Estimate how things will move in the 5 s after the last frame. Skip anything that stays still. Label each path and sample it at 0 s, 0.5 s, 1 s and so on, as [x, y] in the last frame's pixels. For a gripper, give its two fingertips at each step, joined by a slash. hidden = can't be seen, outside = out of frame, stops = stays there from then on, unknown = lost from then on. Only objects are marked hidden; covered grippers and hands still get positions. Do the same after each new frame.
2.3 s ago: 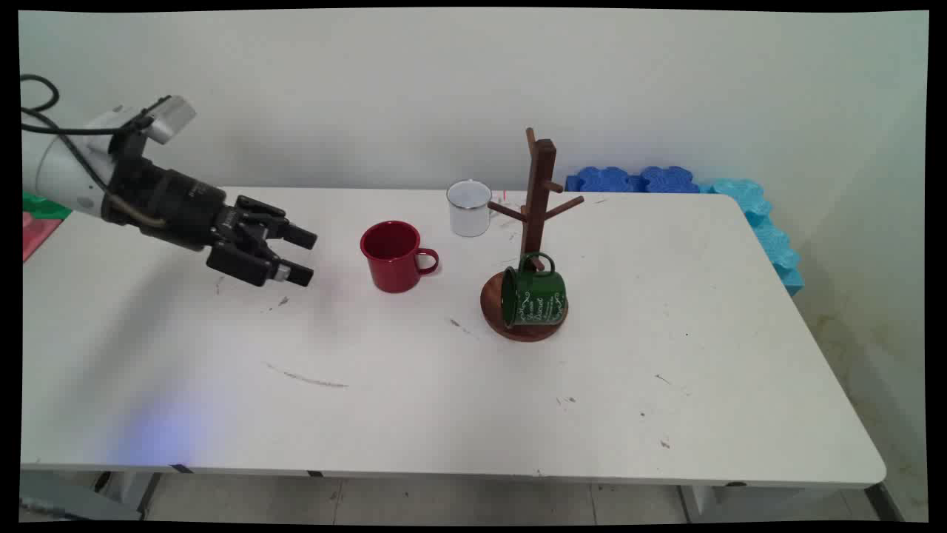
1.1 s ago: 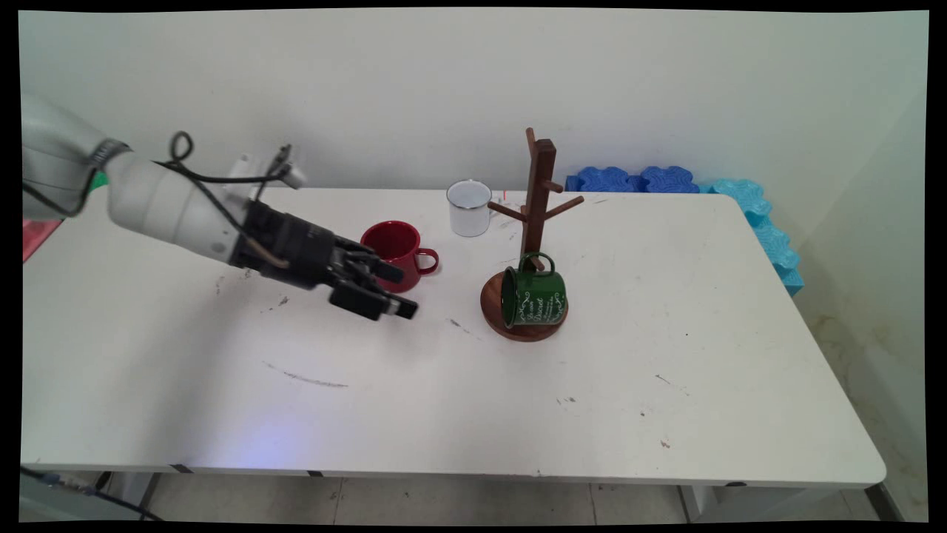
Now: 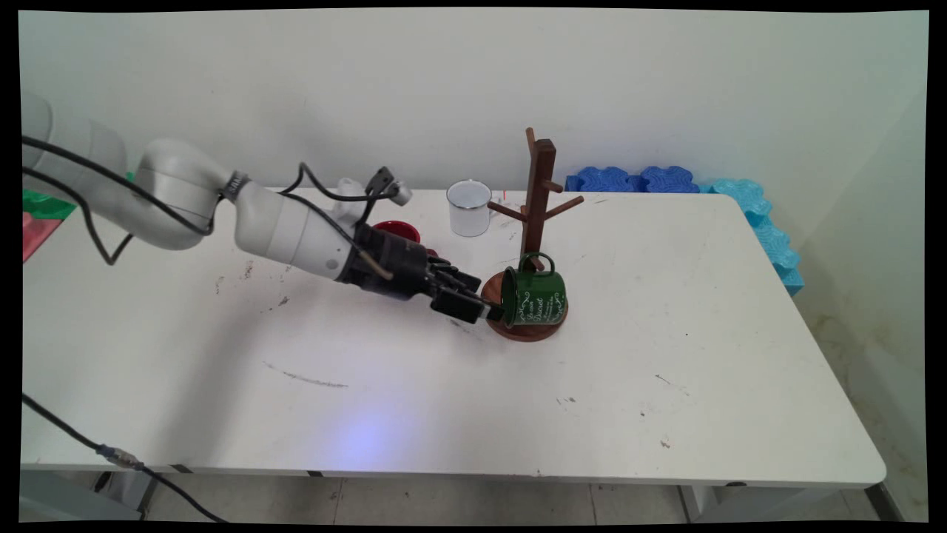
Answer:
black robot gripper: [500, 314]/[479, 286] [521, 315]/[500, 287] [534, 317]/[513, 290] [542, 320]/[521, 293] [545, 319]/[528, 297] [543, 314]/[536, 303] [544, 313]/[537, 303] [544, 311]/[538, 303] stops

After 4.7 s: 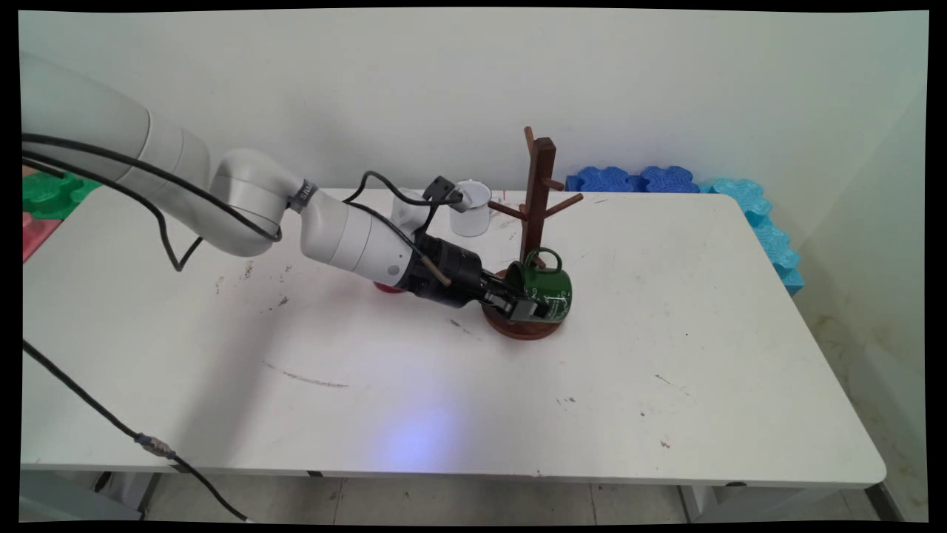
green mug: [539, 290] [543, 291] [549, 294] [550, 297] [542, 302] [517, 303] [485, 298] [447, 293] [413, 290] [380, 293] [355, 293]
black robot gripper: [549, 311]/[543, 303] [552, 313]/[546, 306] [557, 317]/[551, 309] [557, 322]/[551, 313] [546, 329]/[542, 320] [517, 331]/[514, 323] [478, 329]/[476, 320] [437, 323]/[437, 314] [402, 320]/[402, 311] [367, 321]/[368, 312] [342, 320]/[343, 311]

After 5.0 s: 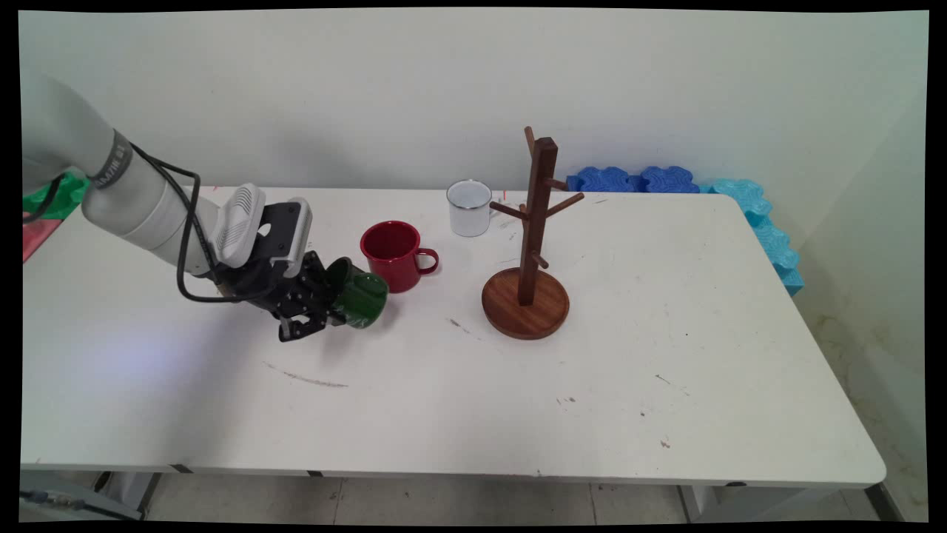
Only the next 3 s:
green mug: [355, 293] [348, 291] [343, 292] [340, 294] [337, 295] [335, 301] [331, 309]
black robot gripper: [342, 320]/[343, 311] [333, 317]/[335, 308] [328, 318]/[330, 309] [325, 319]/[326, 310] [323, 321]/[324, 312] [320, 331]/[325, 310] [315, 349]/[329, 301]

